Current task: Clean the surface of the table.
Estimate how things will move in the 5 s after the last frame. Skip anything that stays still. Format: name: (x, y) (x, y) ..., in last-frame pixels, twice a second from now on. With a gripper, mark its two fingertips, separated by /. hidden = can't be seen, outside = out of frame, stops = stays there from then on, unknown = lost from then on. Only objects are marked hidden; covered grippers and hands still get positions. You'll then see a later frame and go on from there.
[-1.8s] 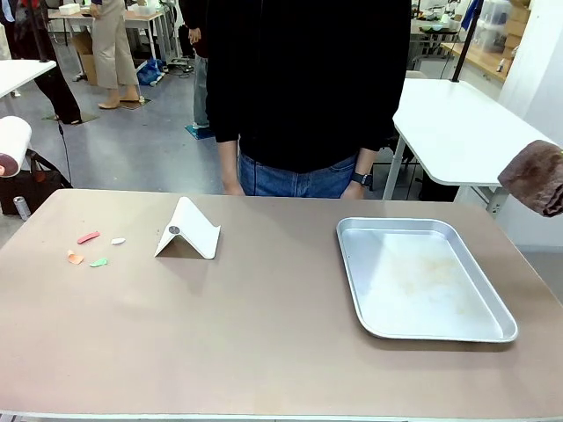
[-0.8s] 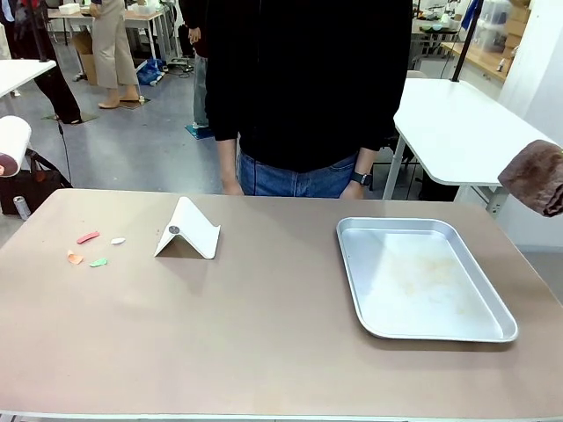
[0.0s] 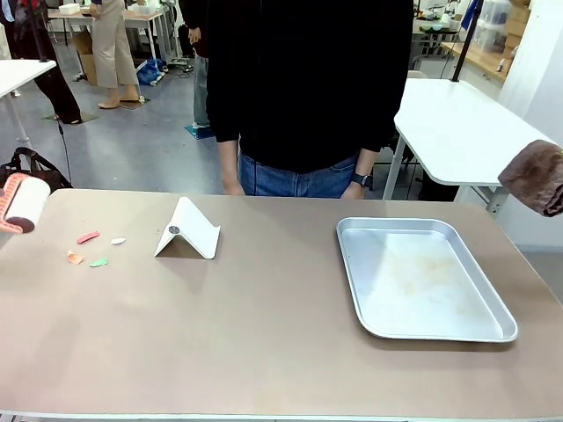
lint roller with black handle: (16, 204) (31, 232) (39, 237) (42, 238) (47, 241) (58, 239) (81, 236) (101, 232) (115, 230) (108, 231) (80, 231)
pink paper scrap: (88, 237) (88, 237) (88, 237) (88, 237) (88, 237) (90, 237) hidden (125, 220) (144, 220) (136, 220) (93, 217)
orange paper scrap: (75, 258) (75, 258) (75, 258) (75, 258) (75, 258) hidden hidden (124, 240) hidden (139, 244) (100, 235)
green paper scrap: (99, 262) (99, 262) (99, 262) (99, 262) (99, 262) (99, 262) (99, 263) hidden (133, 245) (123, 245) hidden
robot's left gripper: outside outside outside outside (5, 227)/outside (21, 227)/(16, 234) (46, 225)/(41, 232) (72, 221)/(67, 227) (89, 218)/(84, 224) (81, 218)/(75, 224) (45, 219)/(40, 226)

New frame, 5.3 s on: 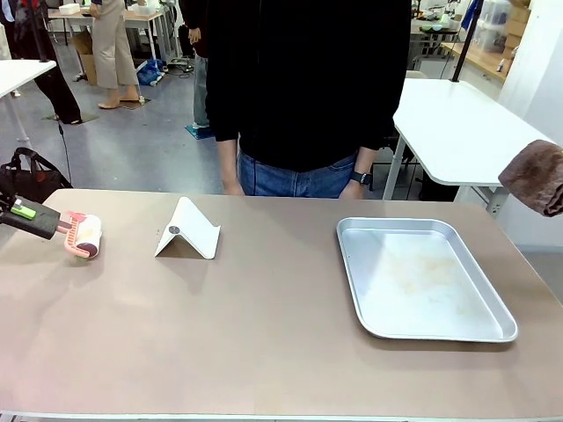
lint roller with black handle: (65, 229) (73, 213) (44, 187) (19, 223) (21, 226) (20, 225) (20, 225) (37, 196) (57, 160) (142, 159) (161, 164)
folded brown cloth: (539, 178) (539, 178) (539, 178) (539, 178) (539, 178) (539, 178) (539, 178) (511, 178) (477, 178) (384, 232) (351, 267)
pink paper scrap: (77, 216) (85, 199) (55, 166) (18, 192) (20, 194) (20, 194) (19, 193) (47, 170) (82, 140) (166, 146) (183, 153)
orange paper scrap: (85, 233) (94, 215) (62, 186) (25, 224) (26, 226) (26, 226) (26, 226) (51, 204) (84, 177) (166, 179) (183, 184)
green paper scrap: (82, 258) (91, 240) (60, 220) (18, 262) (19, 264) (19, 264) (18, 264) hidden hidden hidden hidden
white paper scrap: (99, 233) (109, 215) (86, 190) (55, 222) (56, 224) (56, 223) (55, 223) (82, 203) (114, 177) hidden hidden
robot's left gripper: (32, 218)/(26, 225) (37, 202)/(33, 209) outside outside outside outside outside outside (8, 135)/(4, 143) (113, 138)/(106, 143) (140, 145)/(132, 150)
robot's right gripper: (561, 164)/outside (561, 164)/outside (561, 164)/outside (561, 164)/outside (561, 164)/outside (561, 164)/outside (561, 164)/outside (556, 163)/(559, 157) (478, 163)/(479, 157) (389, 212)/(388, 207) (351, 251)/(350, 247)

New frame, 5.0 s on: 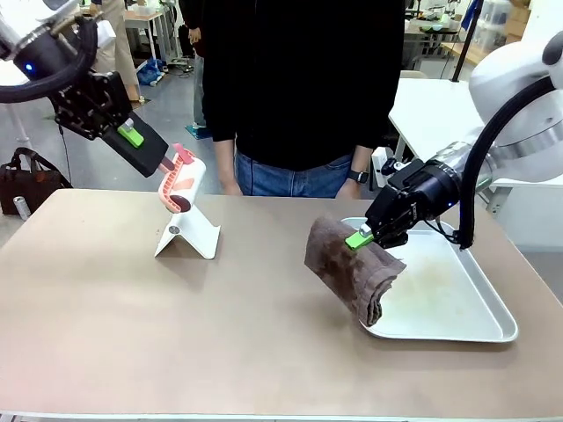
lint roller with black handle: (161, 164) (167, 165) (179, 184) (191, 203) (196, 210) (197, 213) (202, 213) (198, 212) (194, 214) (195, 217) (195, 220)
folded brown cloth: (351, 267) (326, 261) (309, 259) (292, 257) (287, 255) (290, 254) (292, 254) (297, 251) (302, 251) (306, 254) (310, 258)
pink paper scrap: (183, 153) (187, 155) (197, 174) (206, 193) (209, 200) (210, 203) (214, 203) (211, 202) (207, 204) (208, 206) (209, 209)
orange paper scrap: (183, 184) (189, 183) (198, 200) (207, 217) (211, 224) (212, 226) (219, 225) (215, 223) (212, 226) (213, 229) (214, 232)
robot's left gripper: (140, 145)/(132, 150) (148, 146)/(140, 151) (171, 157)/(164, 162) (182, 185)/(174, 189) (184, 193)/(175, 196) (186, 195)/(178, 198) (192, 195)/(184, 200) (182, 195)/(175, 200) (179, 201)/(172, 206) (180, 203)/(173, 208) (180, 206)/(174, 211)
robot's right gripper: (351, 251)/(350, 247) (330, 245)/(329, 241) (287, 248)/(284, 245) (283, 248)/(281, 245) (287, 246)/(284, 243) (290, 244)/(288, 241) (291, 244)/(289, 241) (296, 242)/(294, 238) (305, 240)/(302, 237) (312, 243)/(310, 240) (317, 247)/(313, 245)

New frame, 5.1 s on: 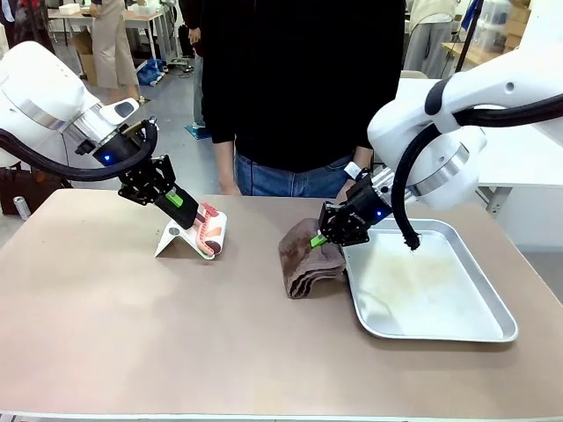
lint roller with black handle: (195, 221) (195, 221) (195, 221) (195, 221) (196, 221) (201, 223) (206, 226) (213, 228) (223, 230) stops
folded brown cloth: (311, 258) (294, 256) (277, 253) (287, 260) (295, 265) (297, 266) (298, 267) stops
pink paper scrap: (209, 209) (209, 209) (209, 209) (209, 209) (212, 211) (226, 217) (240, 224) (249, 228) hidden hidden hidden
green paper scrap: hidden hidden hidden hidden hidden hidden hidden (237, 249) (254, 257) stops
robot's left gripper: (180, 206)/(174, 211) (180, 206)/(173, 211) (180, 206)/(173, 211) (180, 206)/(173, 211) (180, 206)/(173, 211) (180, 206)/(173, 211) (183, 201)/(166, 213) (184, 199)/(161, 215) (183, 194)/(155, 213) (163, 178)/(134, 196) (125, 168)/(97, 189)
robot's right gripper: (316, 248)/(312, 246) (299, 242)/(295, 239) (278, 241)/(274, 239) (295, 252)/(291, 249) (306, 256)/(302, 254) (308, 257)/(300, 254) (318, 258)/(293, 250) (321, 258)/(290, 248) (324, 255)/(290, 245) (339, 224)/(304, 215) (367, 221)/(336, 200)

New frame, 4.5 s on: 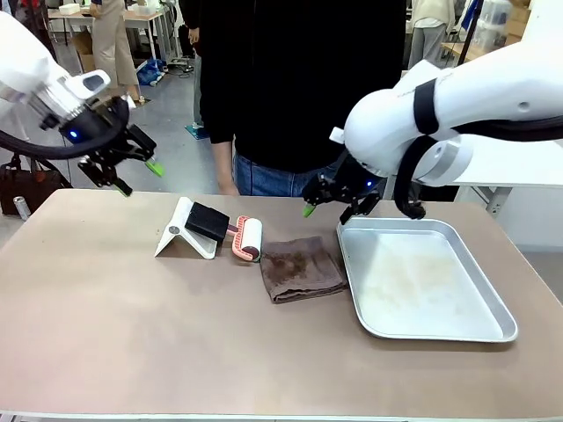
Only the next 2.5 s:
robot's left gripper: (163, 178)/(134, 196) (125, 168)/(97, 189) (89, 185)/(72, 208) (29, 154)/(35, 191) (48, 159)/(50, 193) (45, 159)/(48, 193)
robot's right gripper: (339, 224)/(304, 215) (367, 221)/(336, 200) (470, 217)/(454, 169) (489, 209)/(489, 153) (485, 210)/(481, 156) (486, 210)/(482, 155)

